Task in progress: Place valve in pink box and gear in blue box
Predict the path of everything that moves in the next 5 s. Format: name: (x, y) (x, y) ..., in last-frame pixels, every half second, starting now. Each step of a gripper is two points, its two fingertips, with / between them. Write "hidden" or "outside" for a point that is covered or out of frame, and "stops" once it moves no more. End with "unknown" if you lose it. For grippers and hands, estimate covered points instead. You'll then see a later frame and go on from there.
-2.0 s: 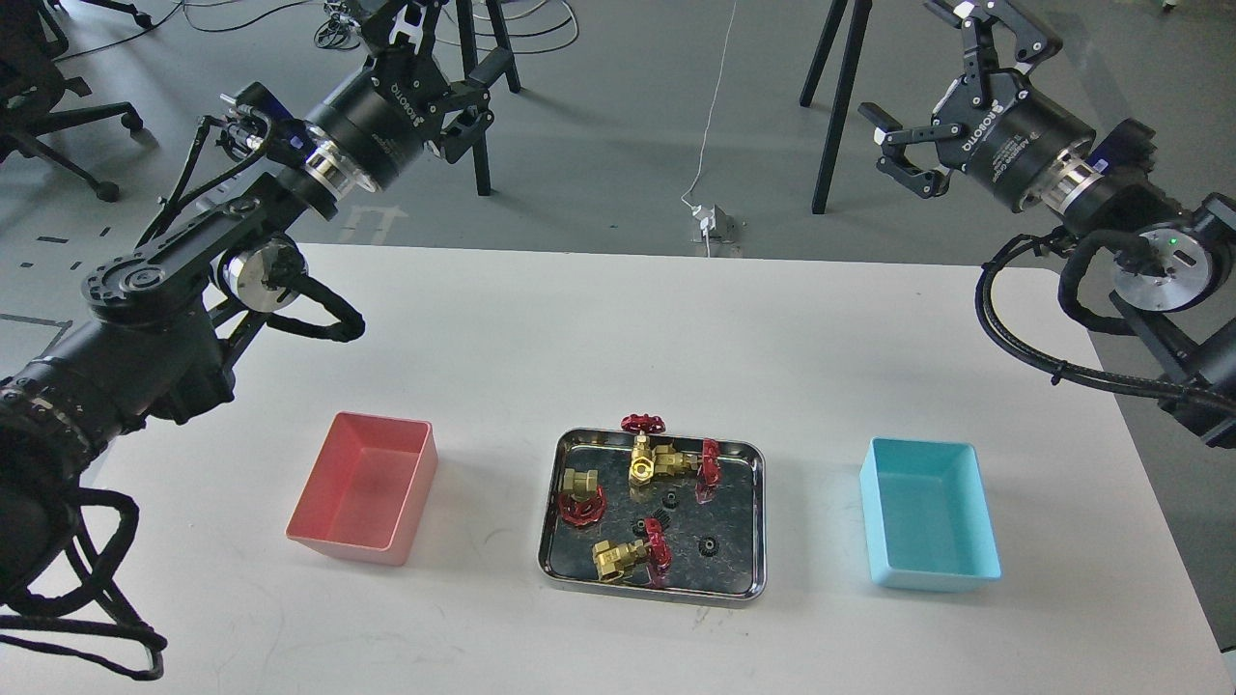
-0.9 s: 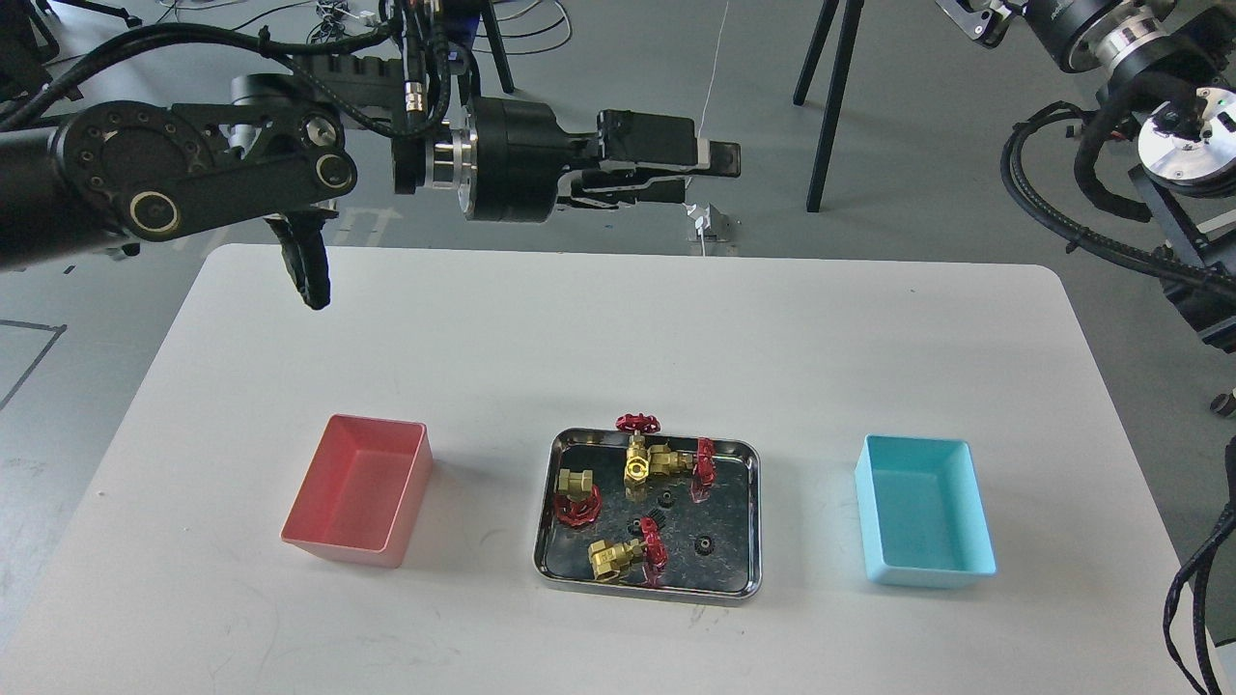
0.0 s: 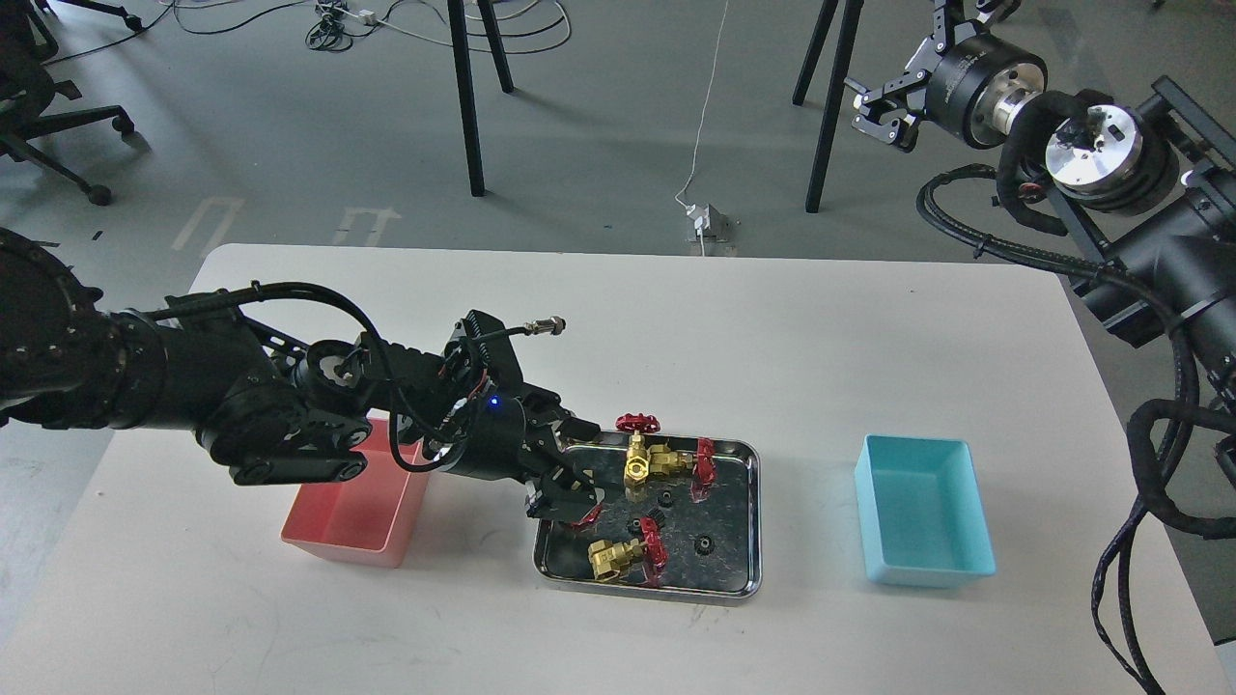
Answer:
brass valve with red handwheel: (577, 498) (577, 498) (577, 497) (576, 486) (565, 445) (492, 409) (380, 454) (338, 480) (367, 494) stops
robot's left gripper: (603, 501)/(580, 447) (586, 509)/(569, 465) (576, 515)/(567, 486) (573, 486)/(570, 476) (556, 447)/(553, 438) (457, 357)/(452, 348) (319, 462)/(315, 452) (330, 478)/(325, 469) (363, 500)/(350, 473) (371, 456)/(350, 421) (397, 107)/(377, 126)
robot's right gripper: outside/(842, 82) (902, 1)/(844, 90) (902, 15)/(845, 103) (906, 19)/(848, 105) (908, 21)/(850, 107) outside outside/(861, 8) outside/(861, 35) outside/(867, 50) outside/(796, 93) (680, 290)/(752, 276)

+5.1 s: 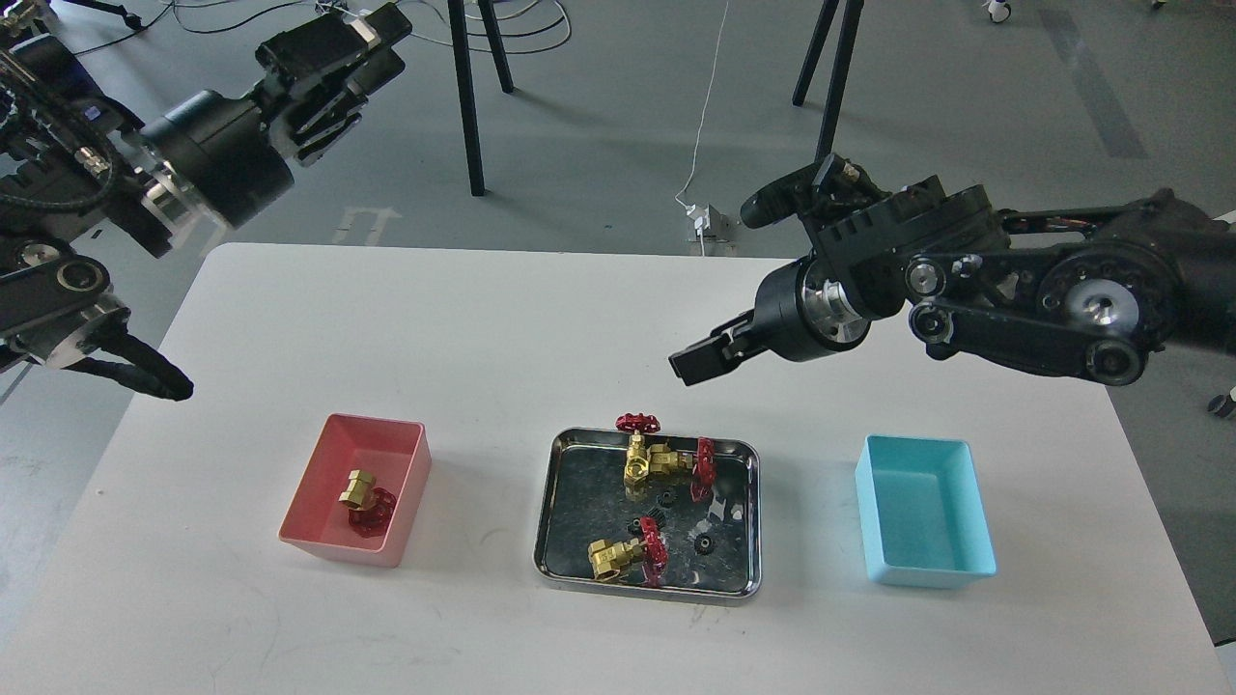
small black gear: (705, 544) (705, 544) (705, 544) hidden hidden hidden hidden hidden hidden (774, 450) (943, 464)
robot's left gripper: (401, 53)/(393, 88) (473, 69)/(486, 122) (483, 79)/(499, 132) (493, 103)/(507, 154) (503, 117)/(517, 167) (505, 122)/(519, 172) (519, 131)/(532, 180) (525, 133)/(538, 183) (526, 135)/(540, 184) (540, 134)/(555, 183) (575, 139)/(590, 189)
robot's right gripper: (677, 356)/(742, 323) (745, 489)/(764, 449) (706, 562)/(721, 519) (708, 569)/(723, 531) (703, 570)/(715, 538) (709, 574)/(719, 549) (715, 562)/(725, 538) (709, 556)/(718, 535) (714, 542)/(714, 541) (788, 415)/(788, 414) (949, 477)/(954, 474)

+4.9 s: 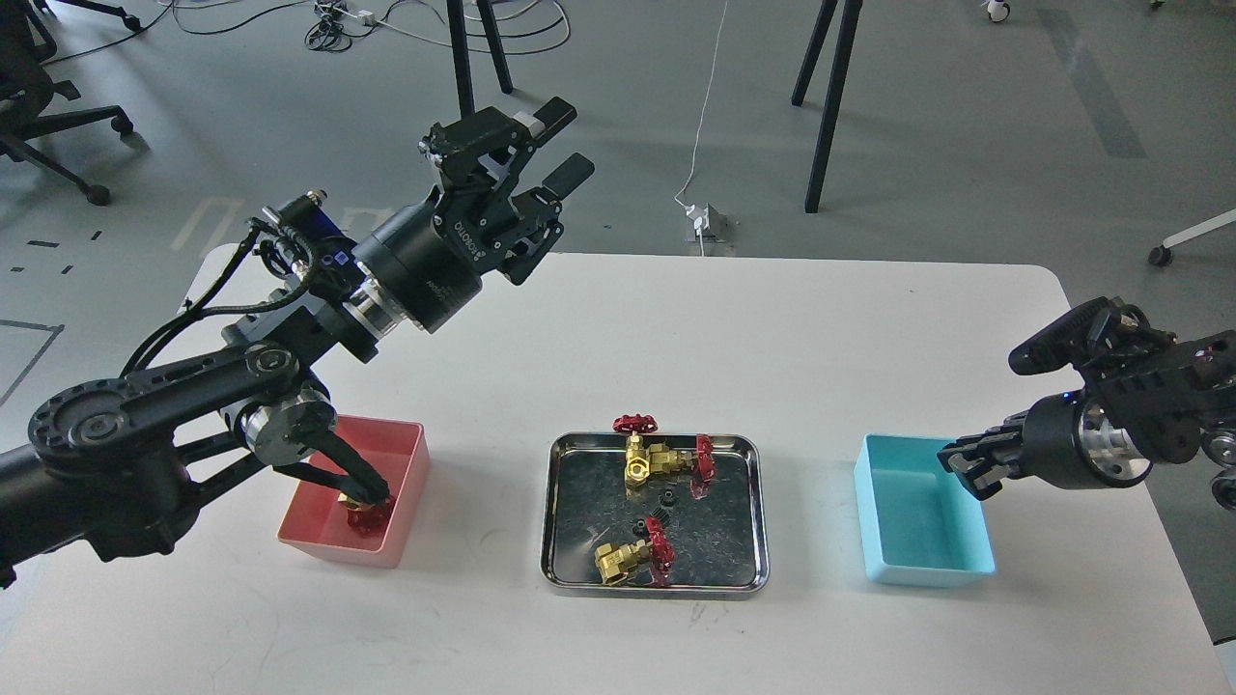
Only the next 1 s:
small black gear: (948, 459) (900, 498) (879, 502)
robot's left gripper: (574, 139)/(589, 189) (577, 140)/(591, 190) outside/(545, 68)
robot's right gripper: (951, 468)/(953, 467) (902, 480)/(966, 447) (882, 158)/(921, 213)

